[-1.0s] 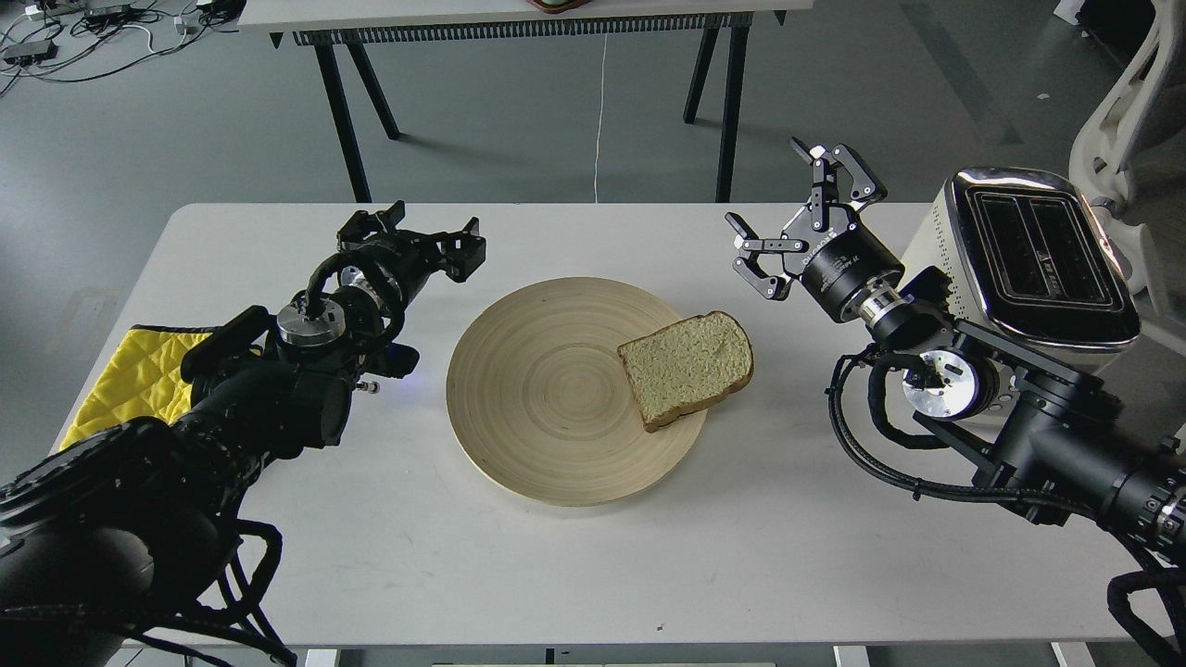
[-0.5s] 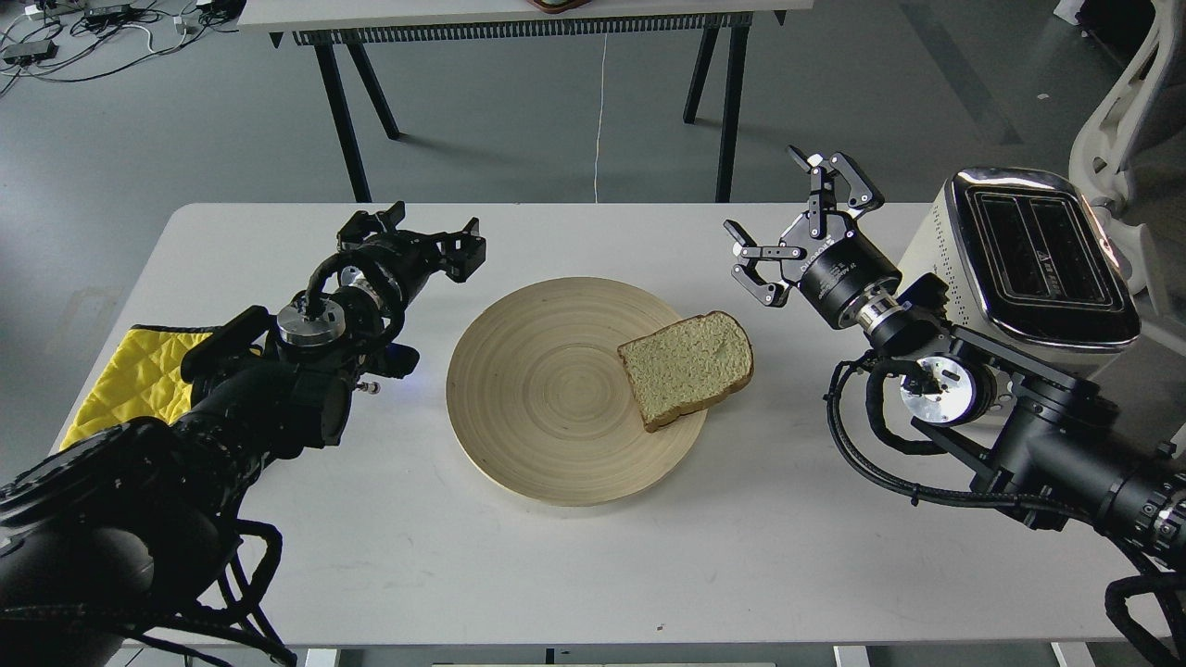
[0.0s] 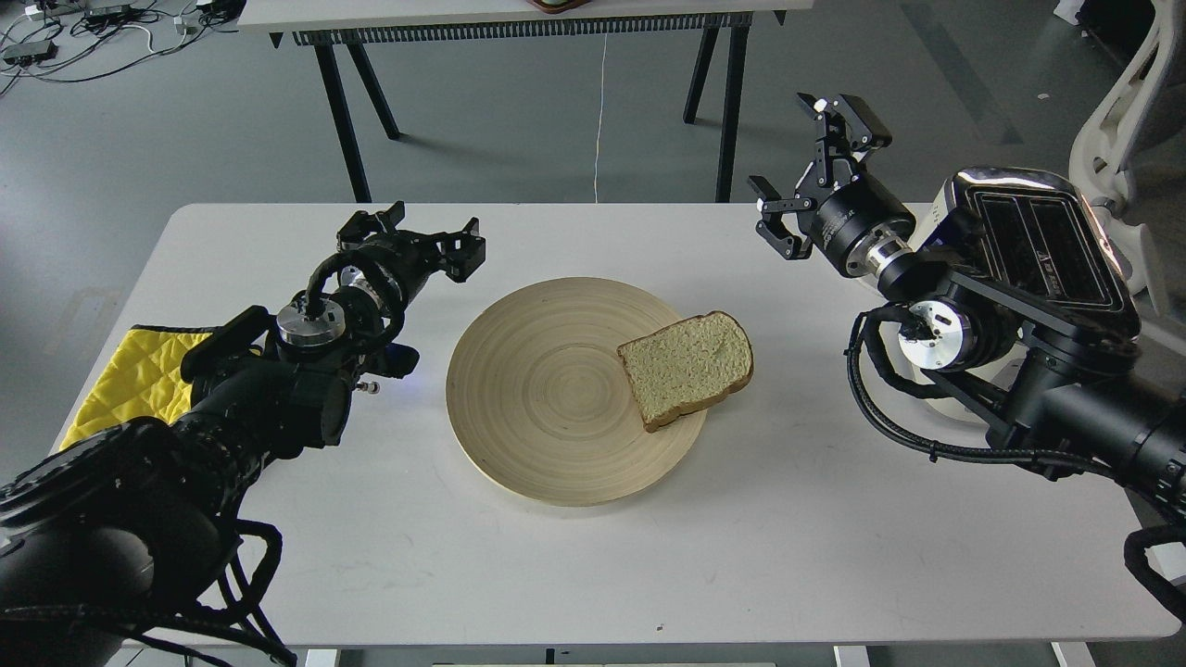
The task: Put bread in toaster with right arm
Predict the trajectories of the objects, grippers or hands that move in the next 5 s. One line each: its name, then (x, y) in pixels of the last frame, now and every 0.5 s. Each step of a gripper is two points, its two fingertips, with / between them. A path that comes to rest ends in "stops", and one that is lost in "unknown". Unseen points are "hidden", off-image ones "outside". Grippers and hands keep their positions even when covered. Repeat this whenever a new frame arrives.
slice of bread: (686, 369) (686, 369) (686, 369) (686, 369) (685, 369) (685, 361) (699, 322) (875, 121) (1077, 86) (1092, 142) (1079, 190)
robot's right gripper: (794, 101)/(754, 177) (748, 202)/(771, 260) (758, 283)/(789, 331) (729, 305)/(757, 344) (720, 321)/(744, 348) (723, 331)/(730, 340) (732, 294)/(734, 297) (914, 74)/(915, 76) (1168, 15)/(1169, 16) (1145, 106)/(1147, 106) (1131, 140)/(1132, 141)

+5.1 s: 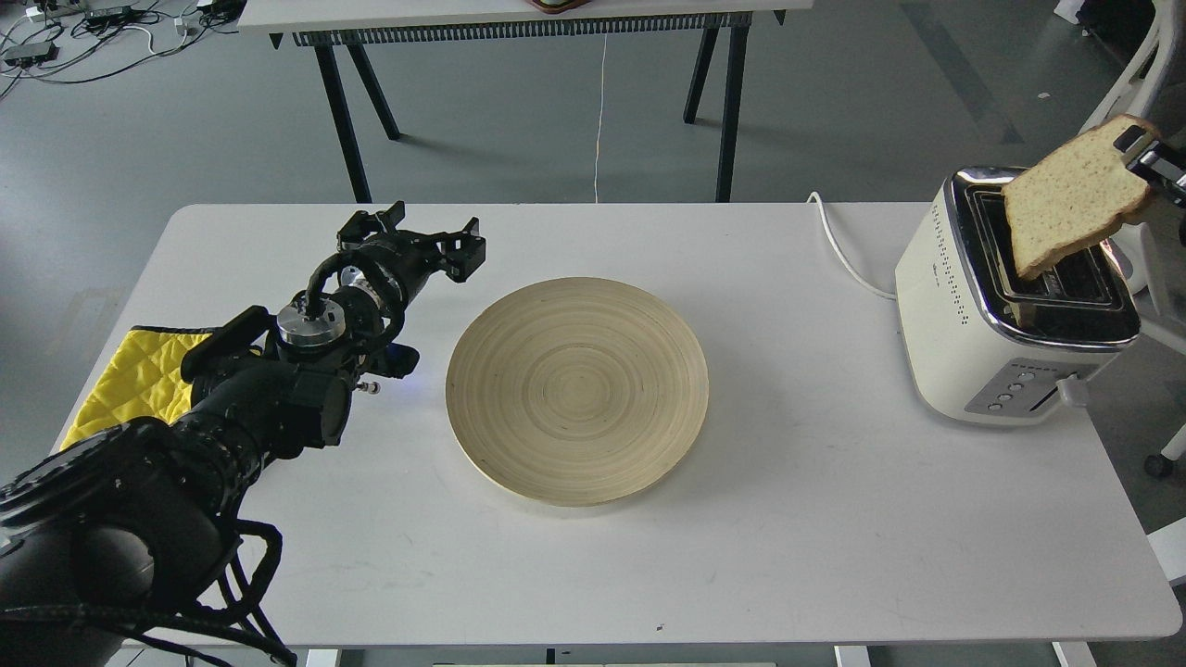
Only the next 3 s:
slice of bread: (1077, 196) (1064, 217) (1040, 237) (1010, 239) hidden (1010, 239) (1010, 239)
robot's right gripper: (1130, 142)/(1131, 143) (1109, 171)/(1111, 172) (1049, 183)/(1102, 211) (1018, 55)/(1069, 102) outside/(825, 87) (822, 102)/(761, 173) (823, 176)/(765, 240)

